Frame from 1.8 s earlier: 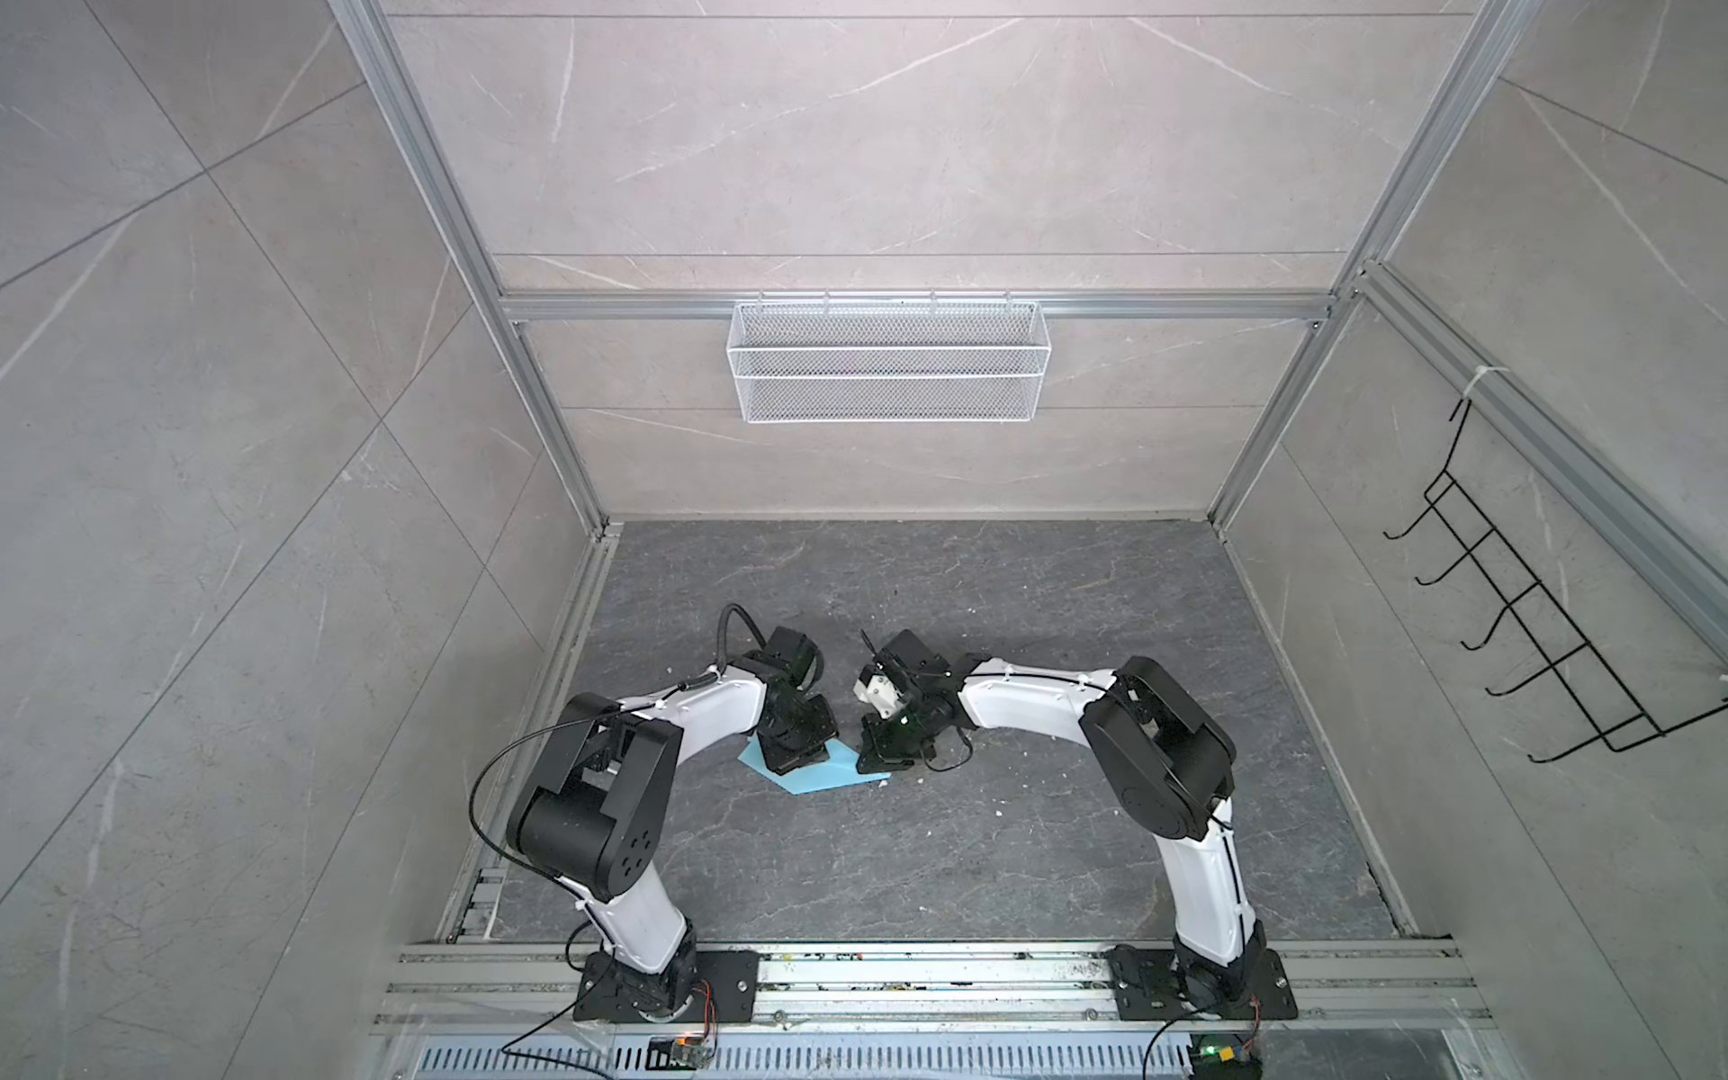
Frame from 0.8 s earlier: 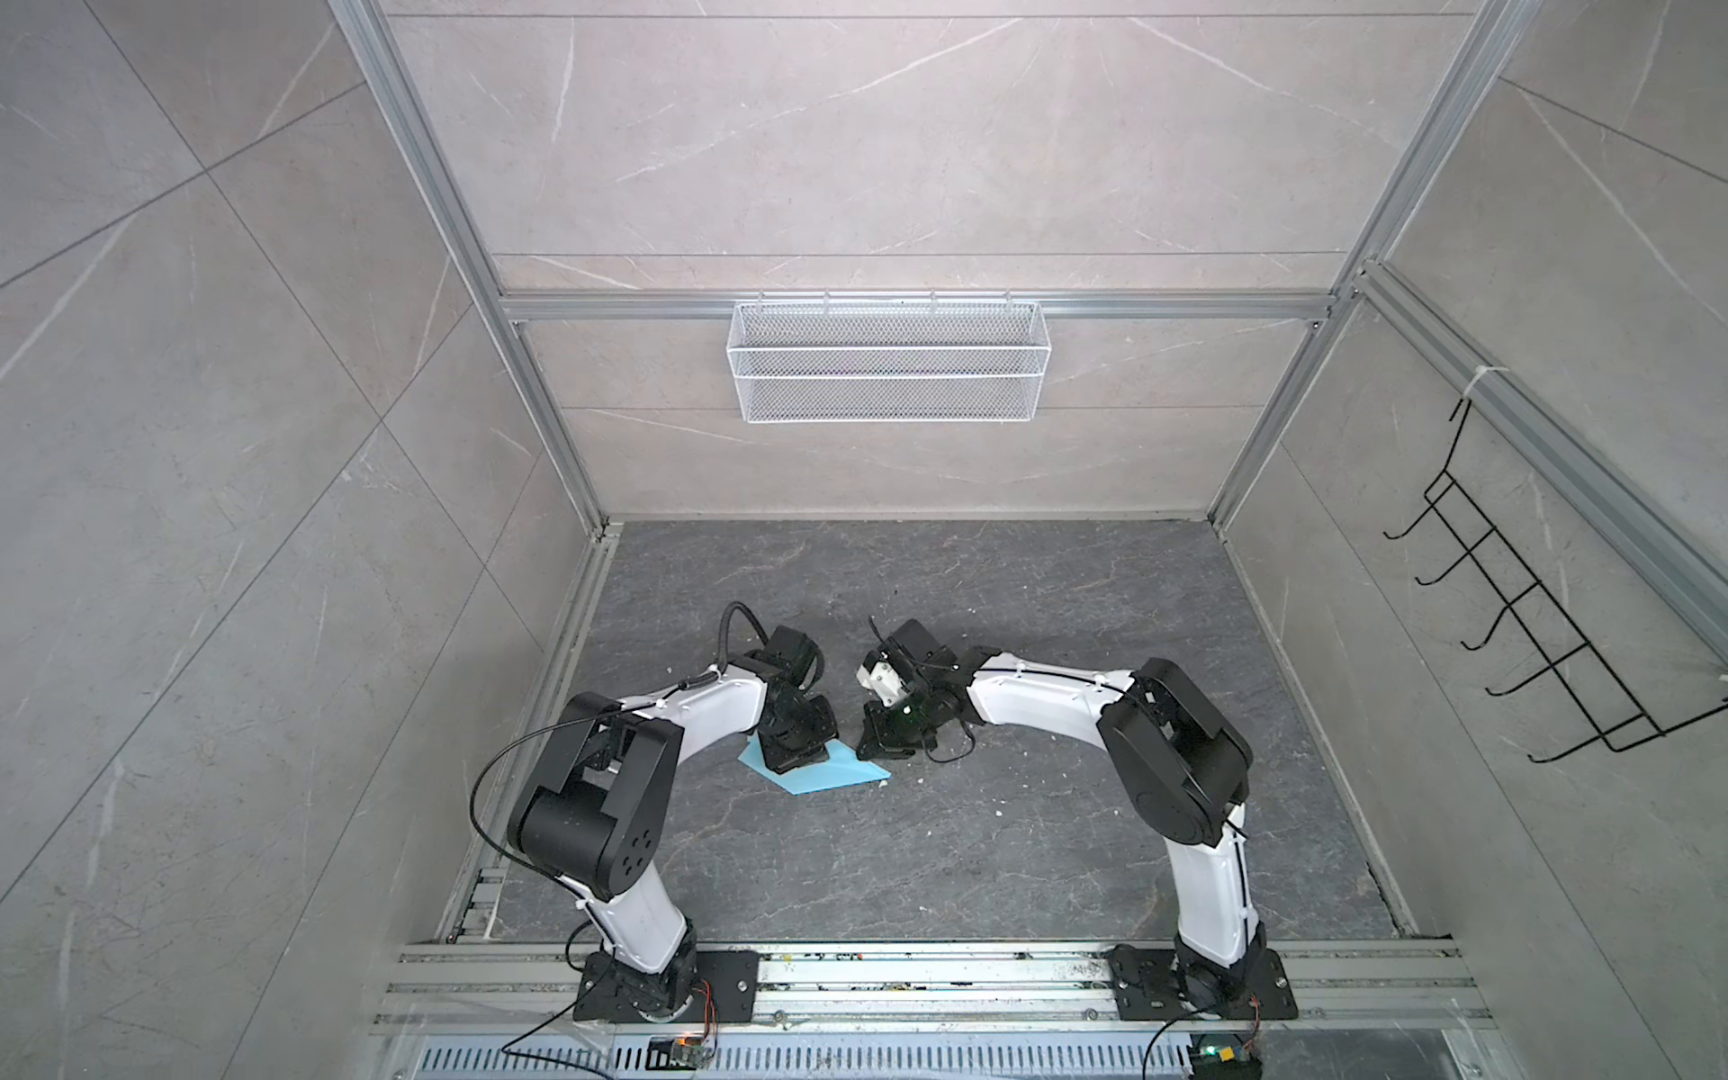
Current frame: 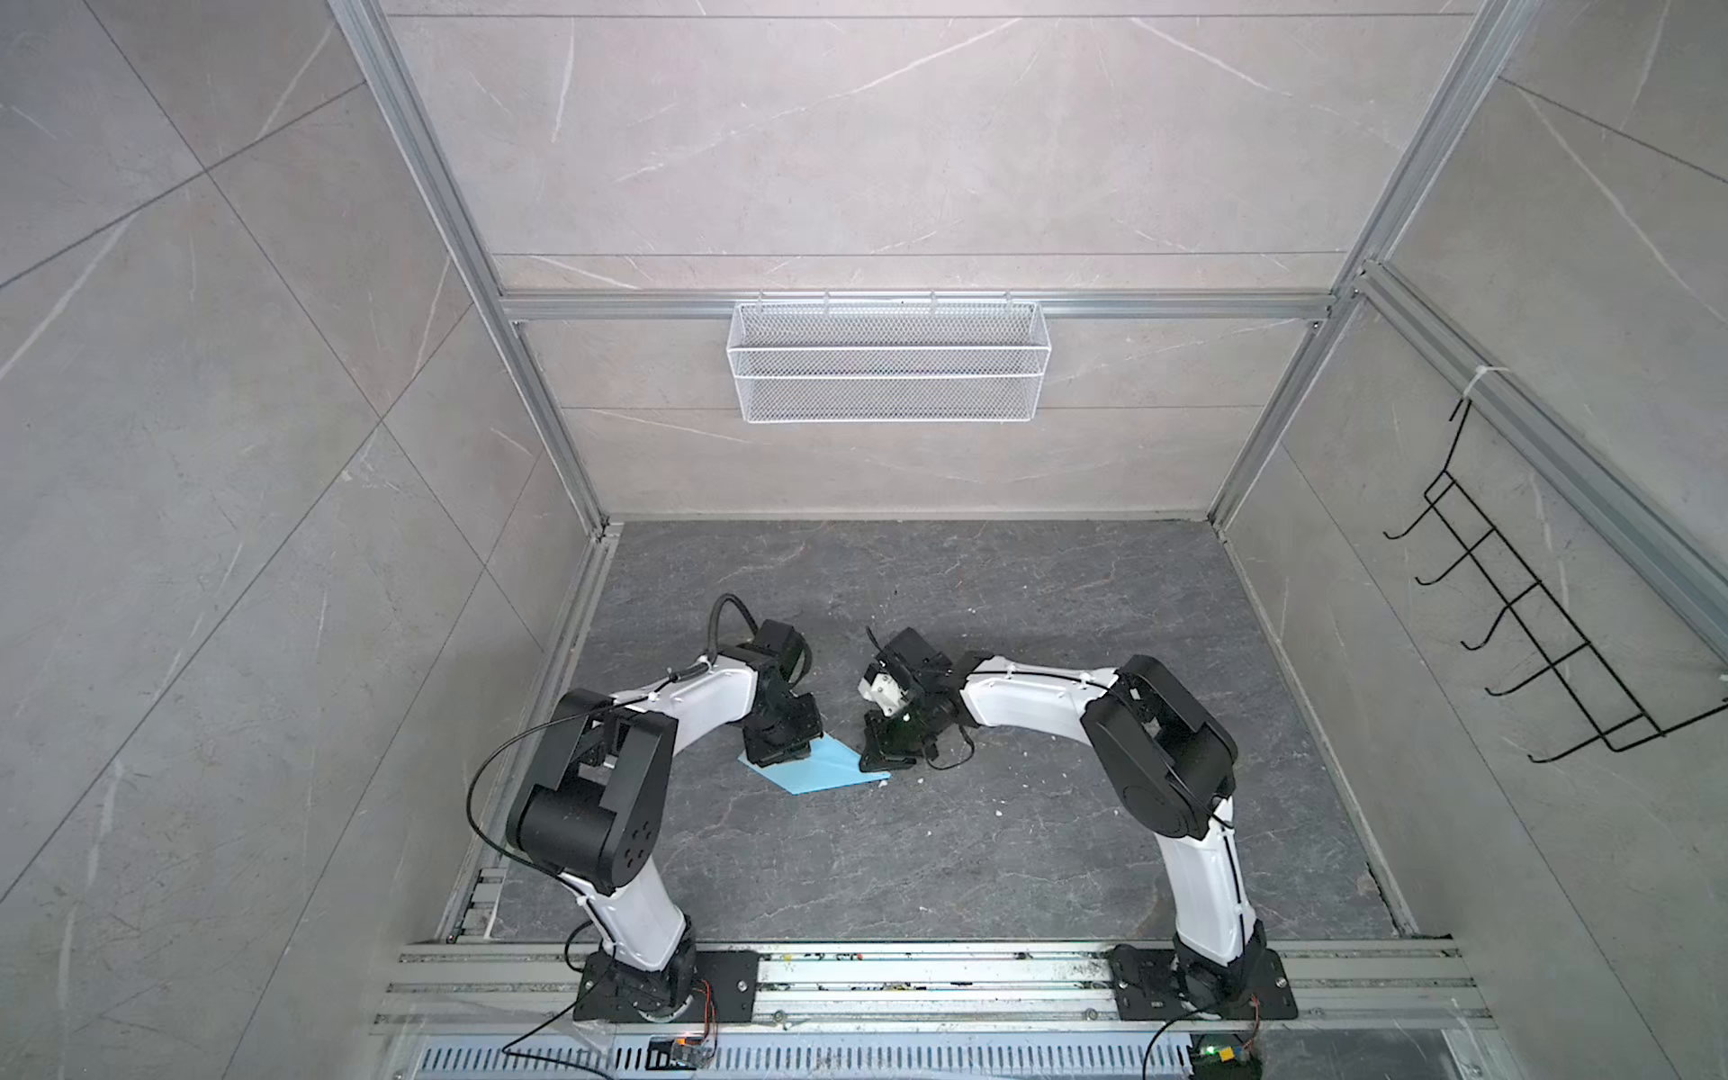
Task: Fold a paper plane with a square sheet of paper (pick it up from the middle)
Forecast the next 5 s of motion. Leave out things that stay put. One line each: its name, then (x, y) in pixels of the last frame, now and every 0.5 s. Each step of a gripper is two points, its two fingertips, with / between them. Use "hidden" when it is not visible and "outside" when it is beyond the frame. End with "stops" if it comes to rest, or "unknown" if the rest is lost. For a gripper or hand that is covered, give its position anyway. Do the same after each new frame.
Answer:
light blue folded paper: (807, 756) (807, 756) (805, 753) (807, 753) (807, 751) (812, 742) (793, 720) (786, 705) (783, 691) hidden (850, 710)
left gripper: (810, 751)/(805, 756) (769, 742)/(764, 748) (769, 697)/(748, 724) (795, 712)/(769, 747) (819, 720)/(796, 750) (828, 723)/(817, 737) (807, 698)/(799, 713) (819, 695)/(805, 701) (840, 699)/(818, 694) (886, 722)/(864, 714) (899, 725)/(877, 721)
right gripper: (859, 764)/(864, 772) (859, 764)/(864, 772) (848, 732)/(853, 740) (857, 741)/(863, 749) (859, 743)/(865, 751) (856, 753)/(864, 761) (899, 706)/(912, 723) (946, 684)/(955, 714) (991, 672)/(994, 715) (1010, 684)/(1009, 730) (1005, 686)/(1003, 730)

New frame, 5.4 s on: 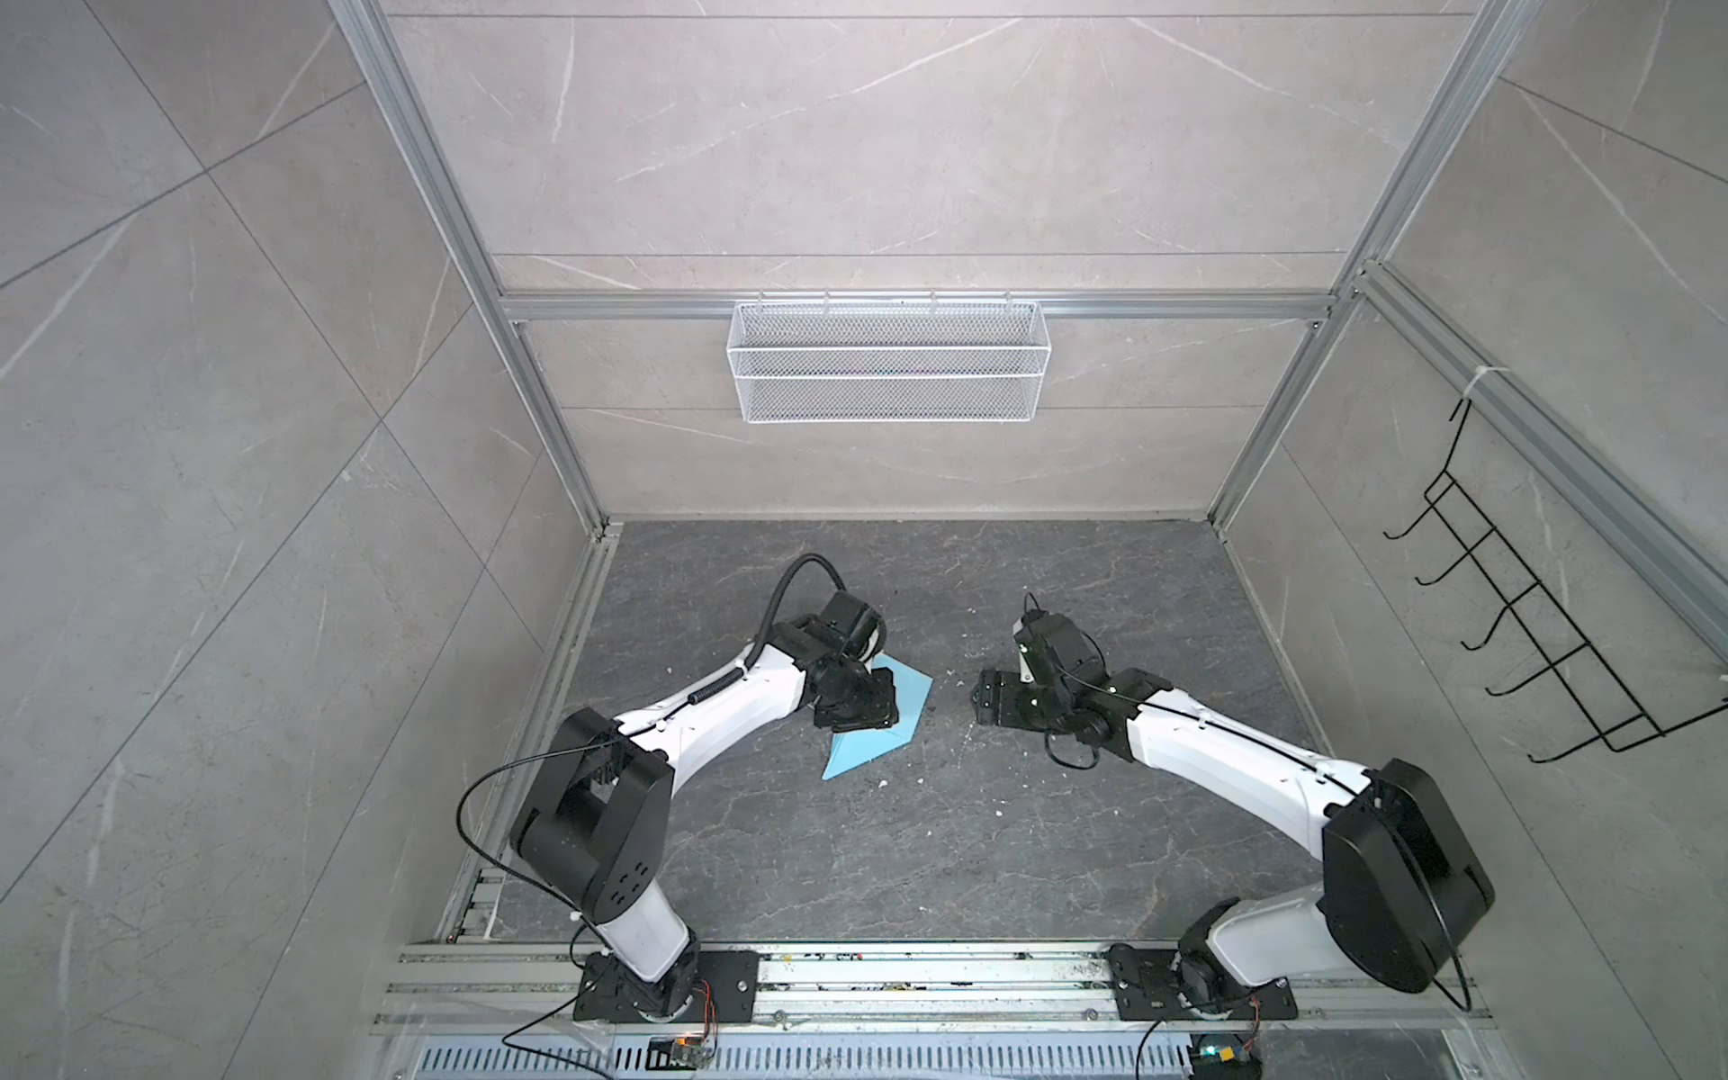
light blue folded paper: (877, 710) (870, 708) (867, 707) (867, 707) (867, 707) (867, 707) (888, 704) (915, 700) (939, 697) stops
left gripper: (896, 718)/(888, 724) (873, 724)/(865, 729) (857, 725)/(851, 730) (851, 724)/(845, 729) (851, 724)/(845, 729) (851, 724)/(845, 729) (865, 719)/(858, 731) (884, 714)/(875, 735) (911, 721)/(896, 750) (926, 747)/(906, 781) (921, 749)/(900, 782)
right gripper: (975, 688)/(977, 721) (948, 694)/(956, 721) (913, 706)/(929, 724) (882, 715)/(904, 729) (873, 713)/(897, 730) (859, 717)/(885, 734) (883, 715)/(906, 731) (918, 711)/(935, 727) (948, 708)/(960, 724) (953, 702)/(962, 723) (953, 695)/(960, 721)

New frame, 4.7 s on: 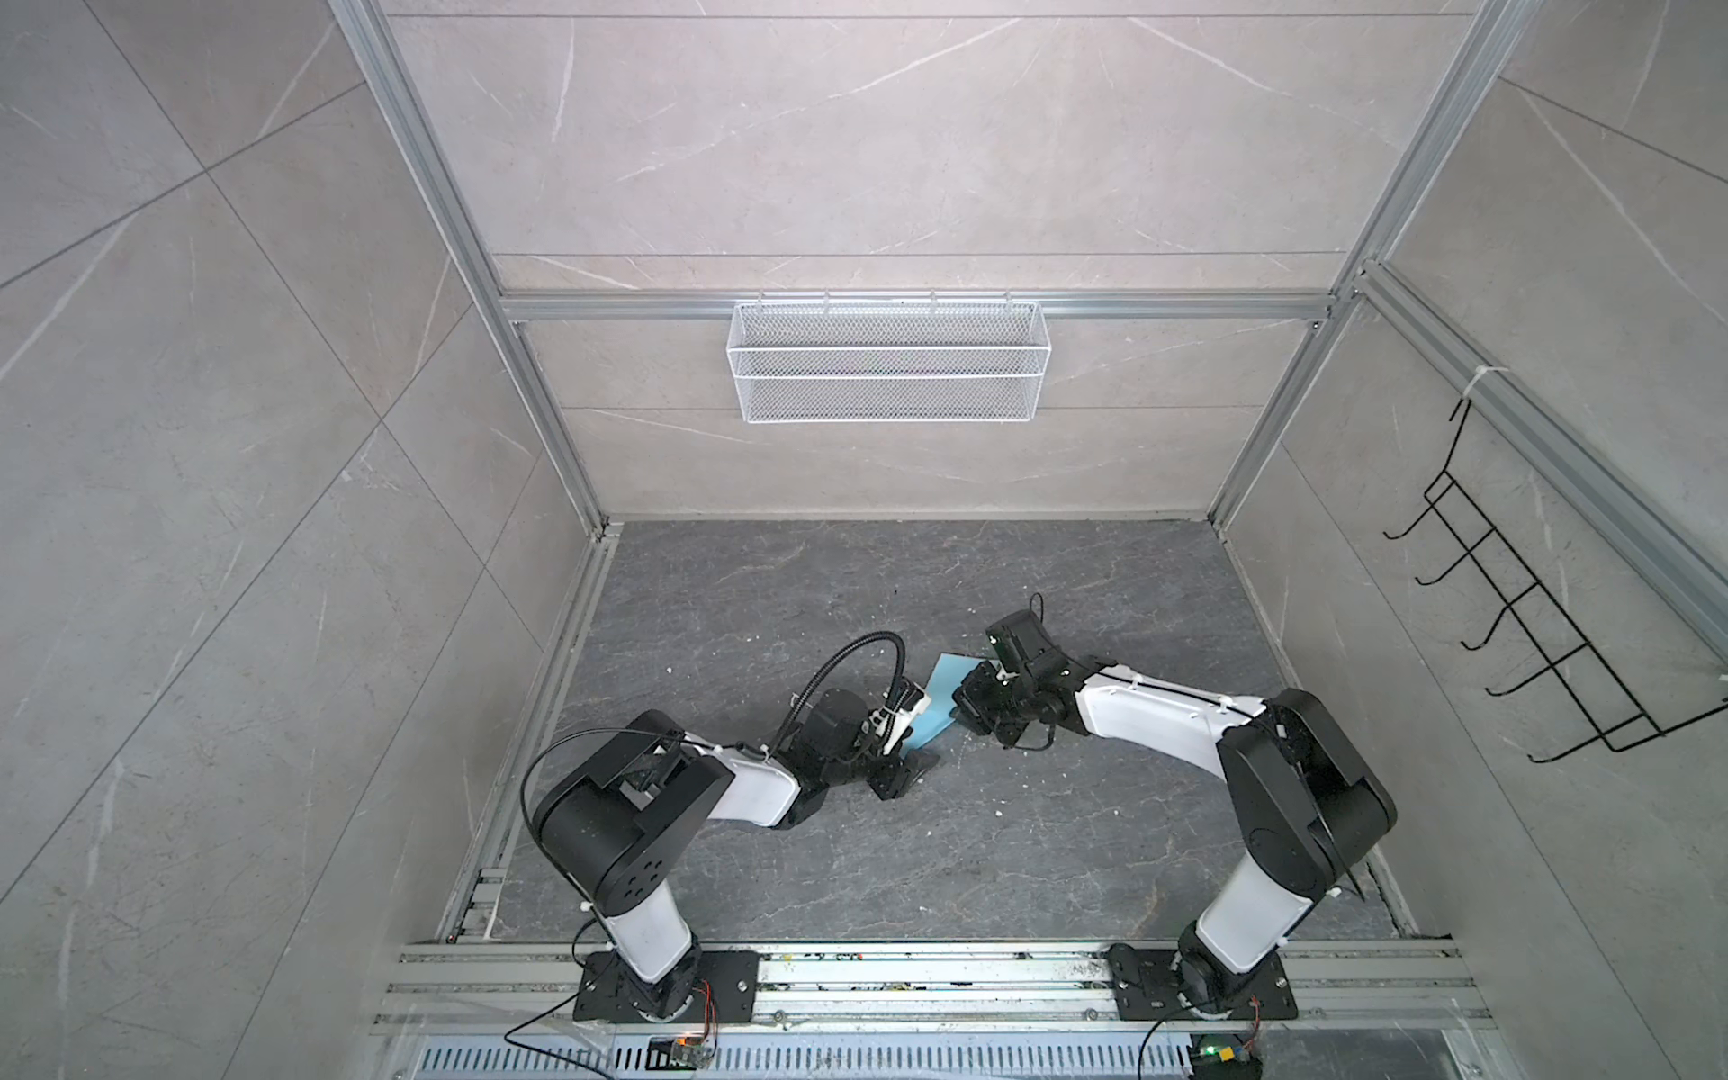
left gripper: (921, 751)/(902, 786) (921, 748)/(899, 780) (919, 750)/(899, 780) (918, 751)/(899, 780) (920, 751)/(901, 780) (923, 749)/(905, 777) (928, 746)/(909, 773) (924, 744)/(909, 765) (919, 743)/(907, 758) stops
right gripper: (953, 697)/(961, 721) (953, 694)/(959, 721) (951, 694)/(957, 721) (950, 694)/(956, 721) (952, 697)/(957, 724) (964, 690)/(977, 718) (983, 674)/(1008, 704) (980, 686)/(1000, 712) (973, 702)/(986, 724) (948, 726)/(961, 742) (933, 723)/(946, 739)

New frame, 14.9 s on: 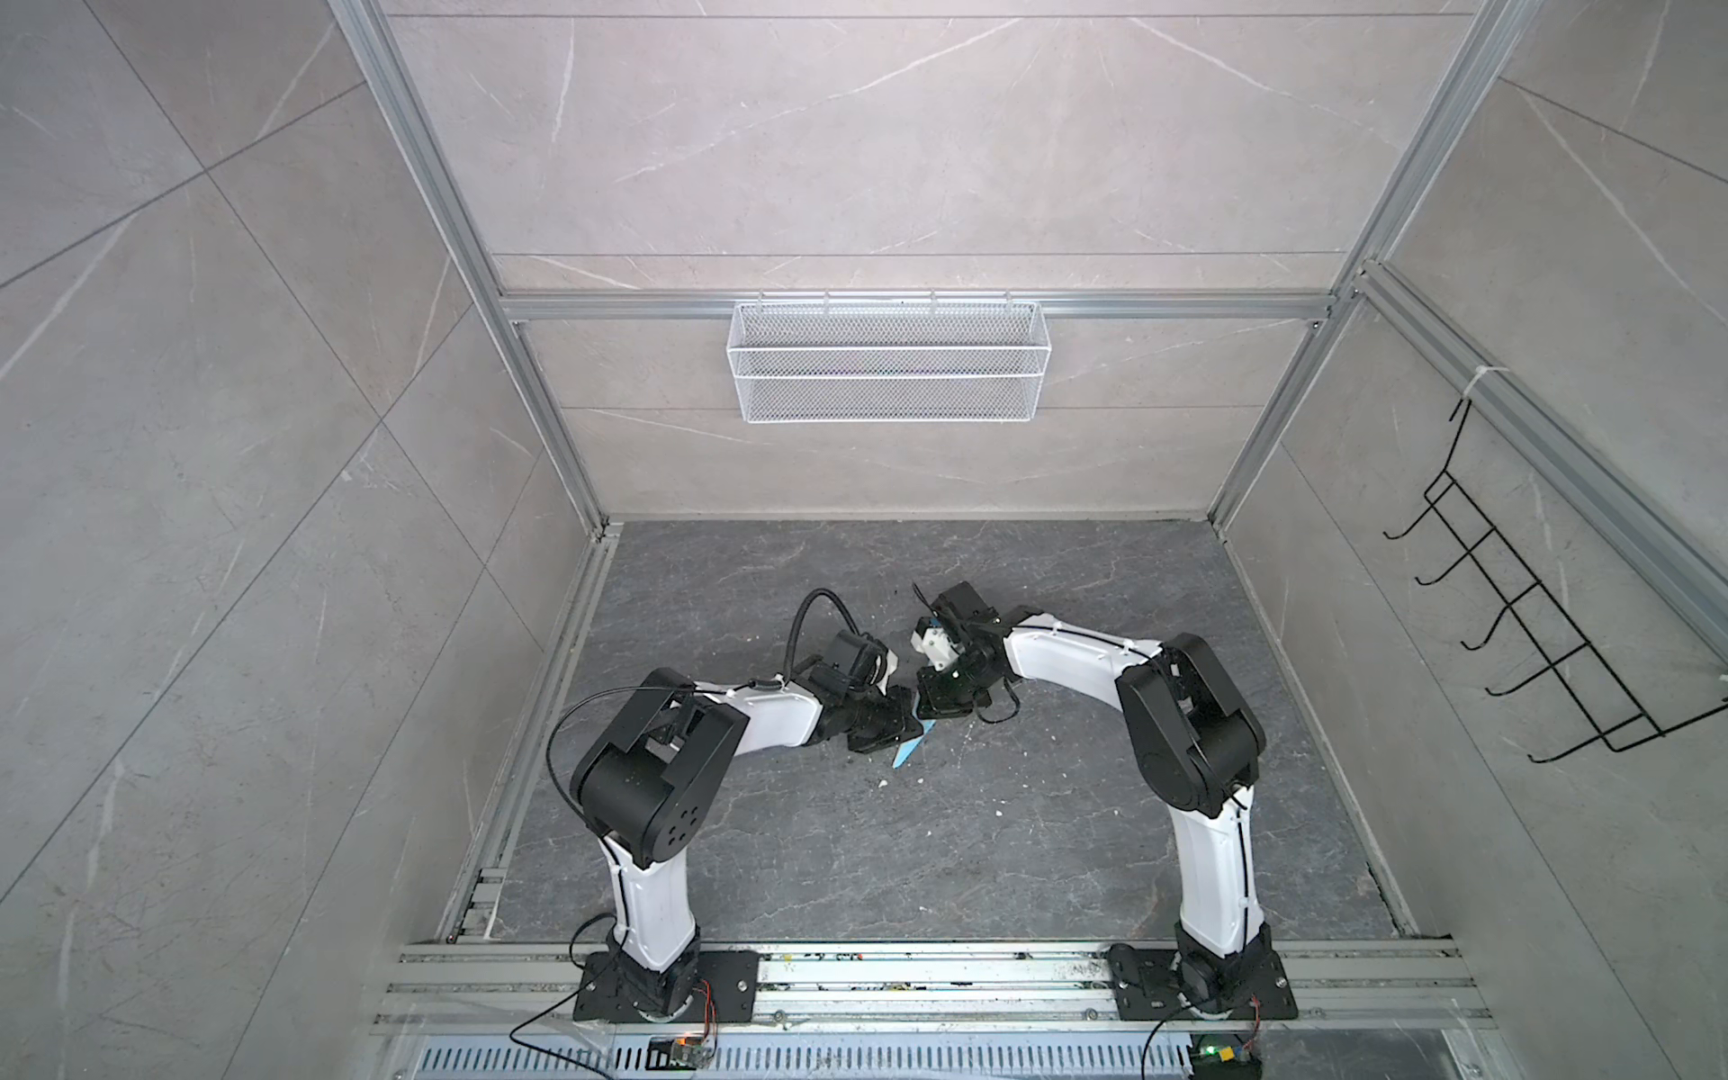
right gripper: (918, 713)/(923, 721) (921, 710)/(926, 718) (926, 707)/(934, 715) (930, 707)/(938, 715) (935, 703)/(943, 711) (945, 691)/(953, 699) (946, 686)/(954, 694) stops

